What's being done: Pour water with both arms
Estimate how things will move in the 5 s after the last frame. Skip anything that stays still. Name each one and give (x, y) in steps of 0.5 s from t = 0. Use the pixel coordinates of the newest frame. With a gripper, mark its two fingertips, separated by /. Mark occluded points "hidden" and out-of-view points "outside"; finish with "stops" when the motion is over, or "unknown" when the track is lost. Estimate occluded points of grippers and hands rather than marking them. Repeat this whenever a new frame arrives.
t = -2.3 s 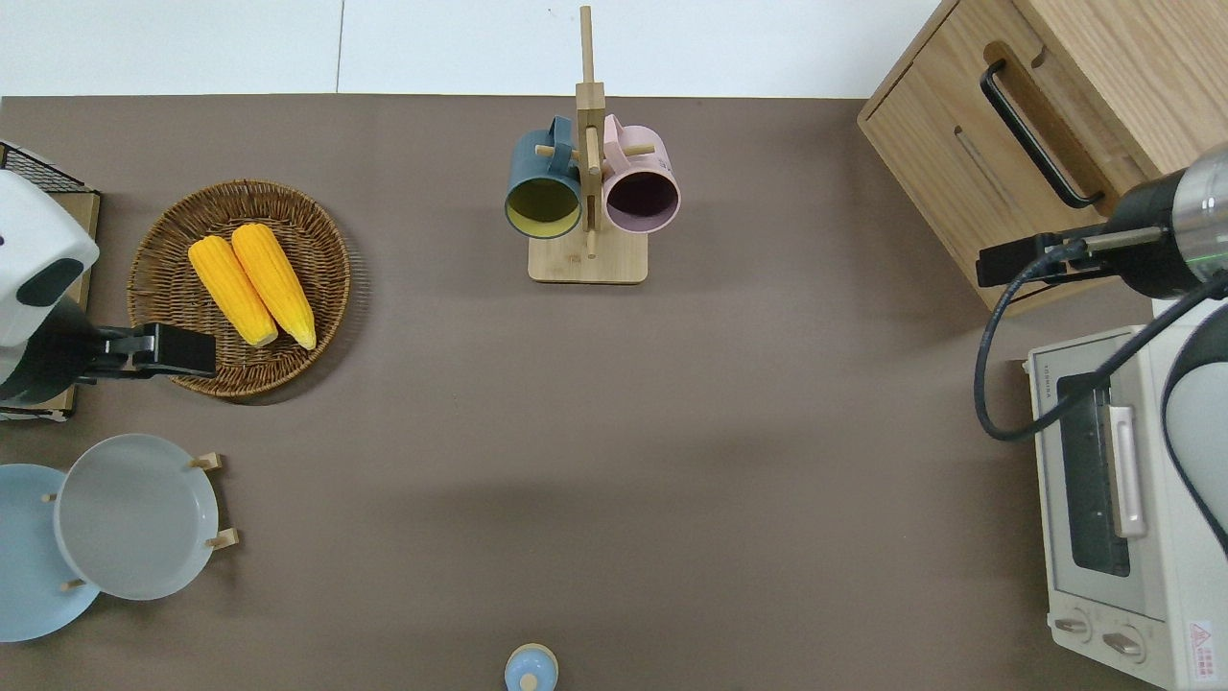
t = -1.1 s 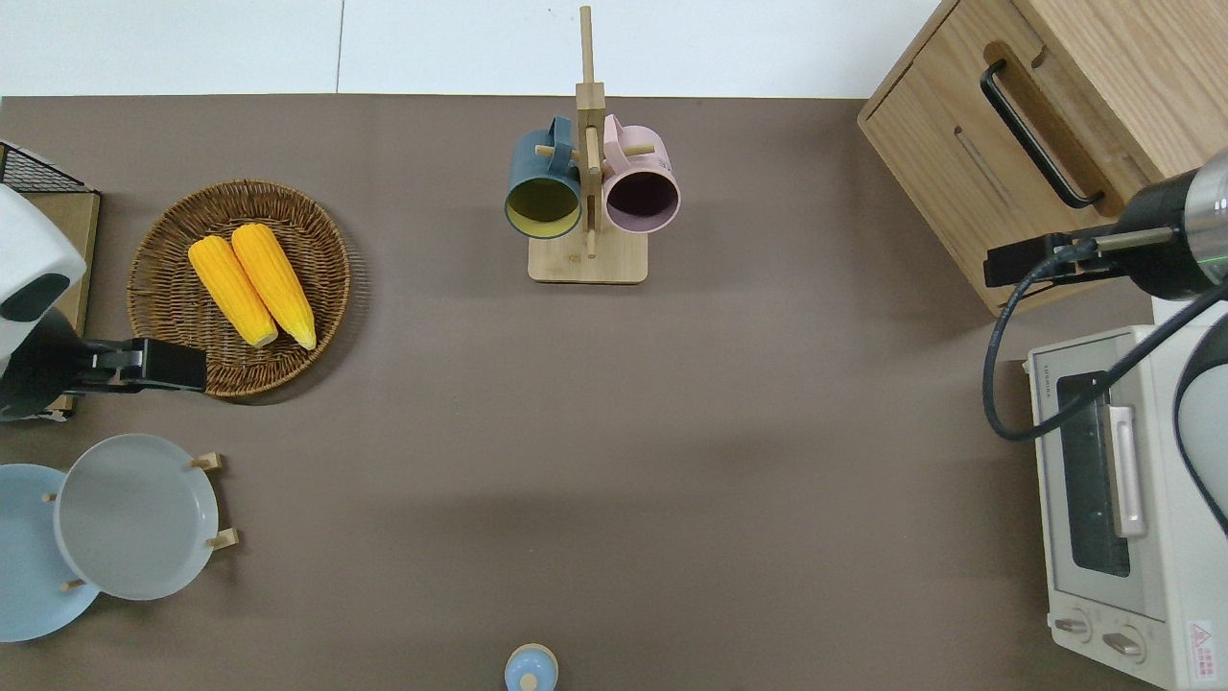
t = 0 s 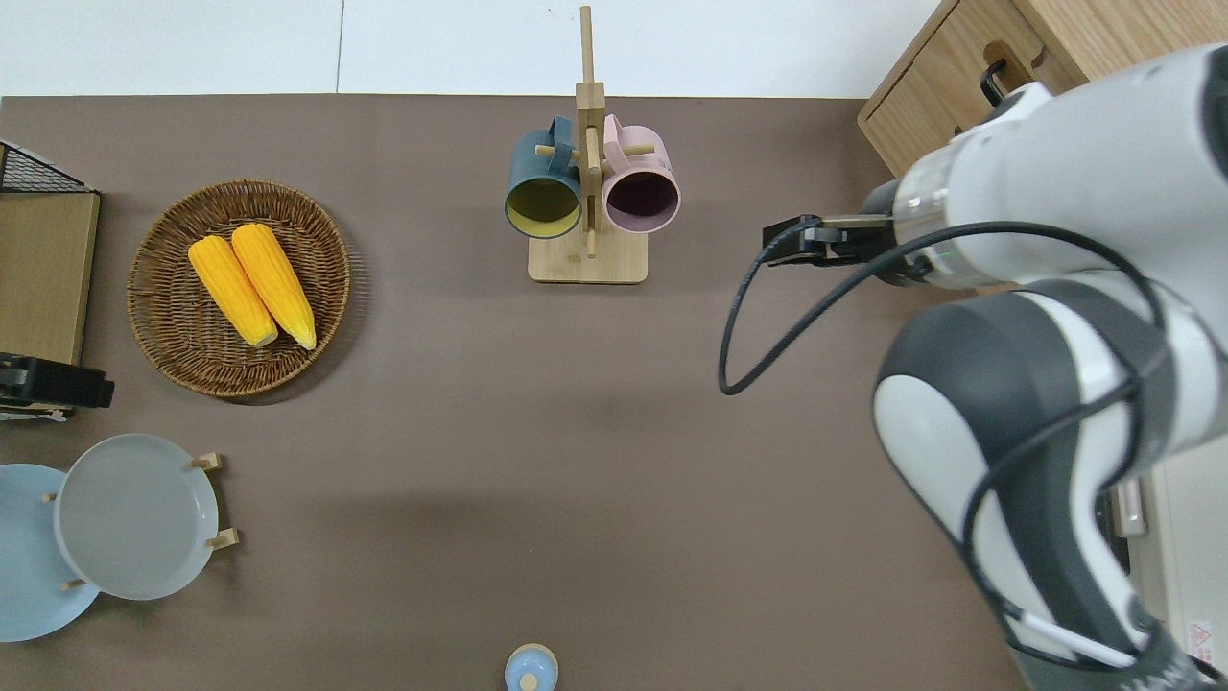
pink mug: (639, 180) (639, 180) (639, 180) (639, 180) (639, 180) (641, 171) (650, 163) (660, 154) (670, 146) (690, 127) (736, 111)
right gripper: (764, 232)/(766, 261) (721, 222)/(733, 245) (679, 213)/(701, 230) (639, 202)/(672, 214) (643, 196)/(675, 203) (654, 189)/(675, 191) (665, 181)/(685, 183) (676, 174)/(696, 175) (687, 167)/(706, 167) (711, 148)/(730, 148) (759, 134)/(778, 134)

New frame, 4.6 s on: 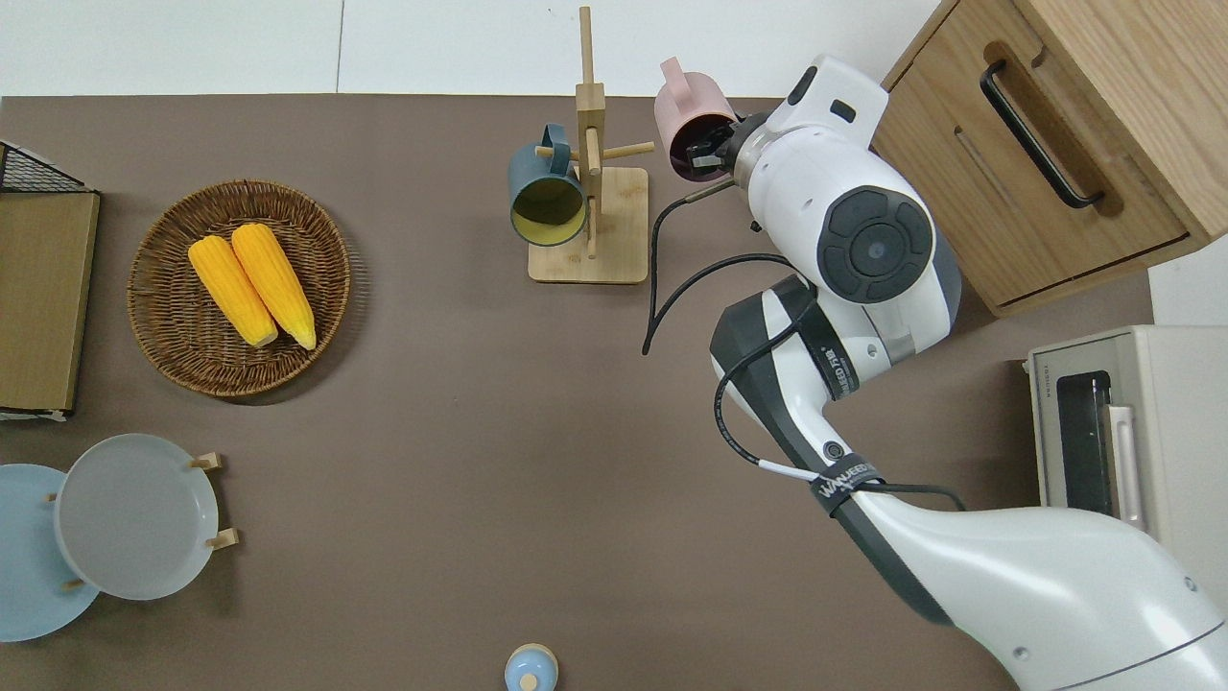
pink mug: (695, 123) (747, 108) (776, 159) (791, 233) (757, 335) (654, 393) (579, 401) (527, 400) (491, 399) (467, 393) (466, 386)
clear water bottle with dark base: hidden hidden hidden hidden hidden (2, 322) (62, 344) (119, 371) (157, 397) (182, 415) (188, 419)
left gripper: outside outside outside outside outside outside outside (111, 340)/(103, 386) (151, 370)/(143, 415) (179, 390)/(169, 434) (186, 393)/(176, 437)
right gripper: (716, 144)/(735, 144) (770, 131)/(789, 131) (799, 181)/(818, 181) (814, 253)/(834, 253) (779, 349)/(798, 349) (672, 400)/(691, 400) (596, 407)/(615, 407) (543, 406)/(563, 406) (507, 403)/(527, 403) (481, 397)/(504, 397) (472, 376)/(502, 381)

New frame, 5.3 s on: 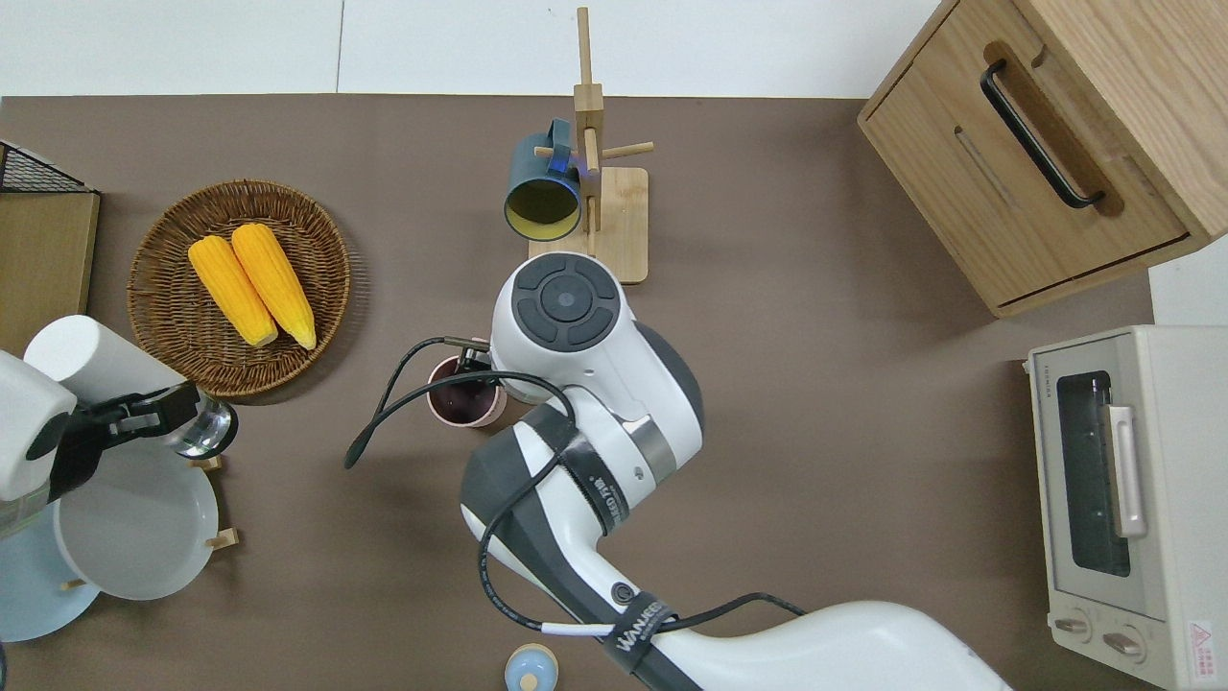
clear water bottle with dark base: (196, 424) (241, 442) (311, 472) (374, 493) (416, 504) (441, 501) stops
left gripper: (194, 397)/(186, 441) (246, 422)/(231, 461) (322, 454)/(303, 493) (388, 477)/(366, 513) (436, 489)/(406, 522) (466, 489)/(426, 515) (474, 489)/(426, 506) (479, 486)/(424, 497) (478, 485)/(420, 493) stops
right gripper: (464, 357)/(495, 369) (565, 298)/(571, 324) (684, 257)/(688, 285) (798, 230)/(802, 262) (896, 234)/(900, 263) (953, 268)/(956, 301) (997, 275)/(1000, 310) (990, 281)/(990, 316) stops

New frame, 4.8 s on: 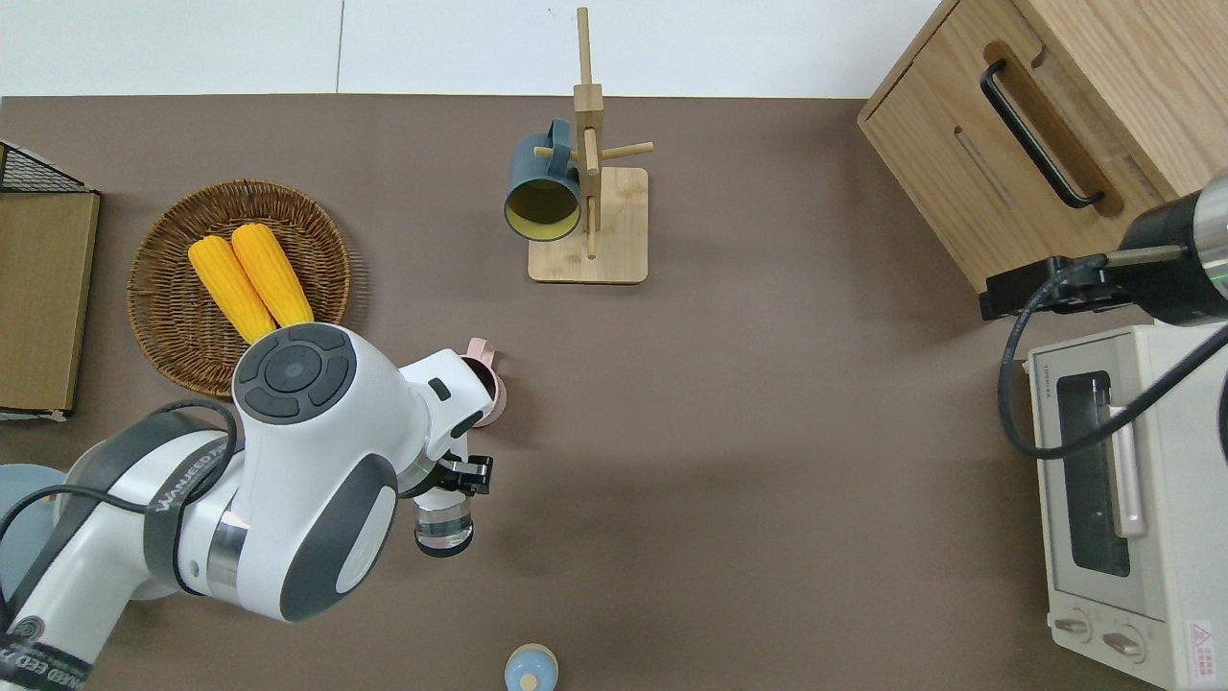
left gripper: (478, 480)/(416, 488) (478, 478)/(415, 484) (478, 475)/(414, 478) (474, 479)/(409, 479) (470, 476)/(405, 475) (466, 474)/(401, 470) (458, 483)/(393, 477) (457, 488)/(391, 480) (459, 485)/(393, 479) (466, 477)/(401, 474) (478, 484)/(418, 489)

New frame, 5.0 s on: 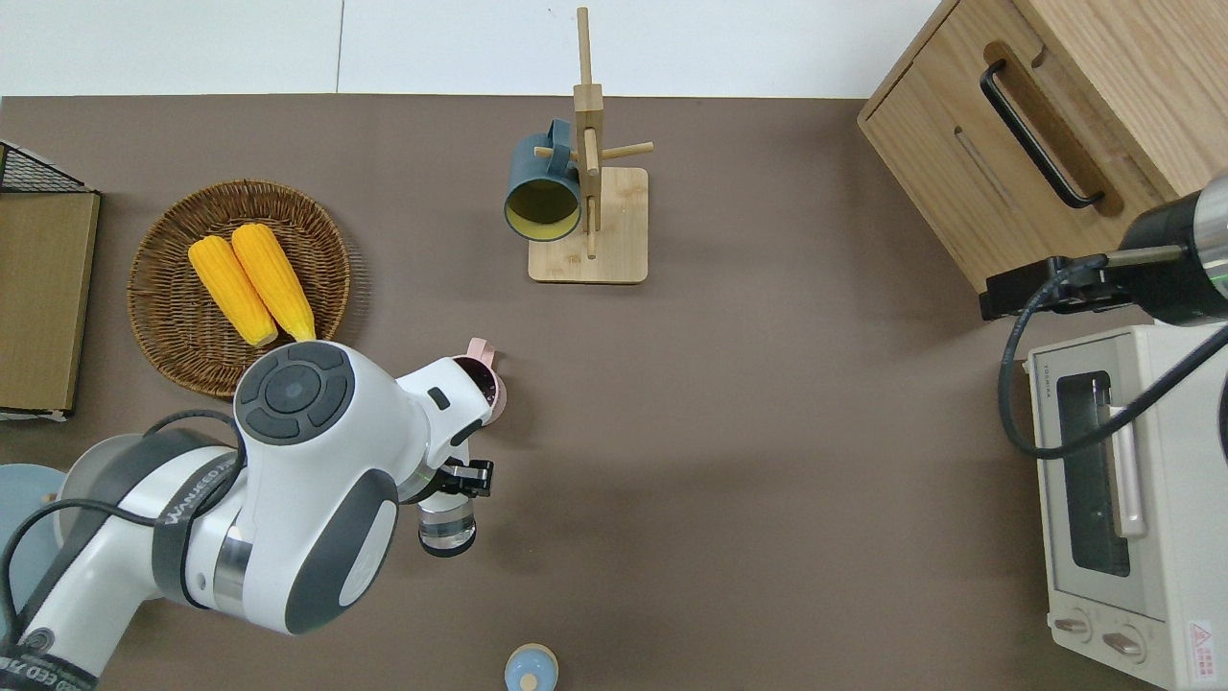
clear water bottle with dark base: (447, 507) (424, 494) (308, 419) (186, 340) (81, 271) hidden hidden hidden hidden hidden hidden
left gripper: (478, 484)/(418, 489) (453, 468)/(397, 482) (325, 389)/(282, 415) (190, 306)/(160, 343) (73, 234)/(54, 280) outside outside outside outside outside outside

